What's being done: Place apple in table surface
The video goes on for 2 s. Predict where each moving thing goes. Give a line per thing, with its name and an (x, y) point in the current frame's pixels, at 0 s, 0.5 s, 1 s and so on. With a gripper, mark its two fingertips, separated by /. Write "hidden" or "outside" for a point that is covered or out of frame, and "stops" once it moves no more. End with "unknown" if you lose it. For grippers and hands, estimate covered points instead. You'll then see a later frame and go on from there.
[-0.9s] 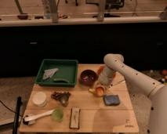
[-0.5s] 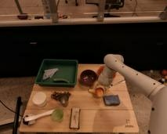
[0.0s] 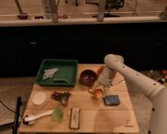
red-yellow apple: (98, 94) (96, 96) (95, 98) stops
robot's right gripper: (97, 94)/(96, 93) (94, 96)/(93, 96) (94, 99)/(92, 98) (99, 102)/(89, 96) (103, 104)/(87, 94)

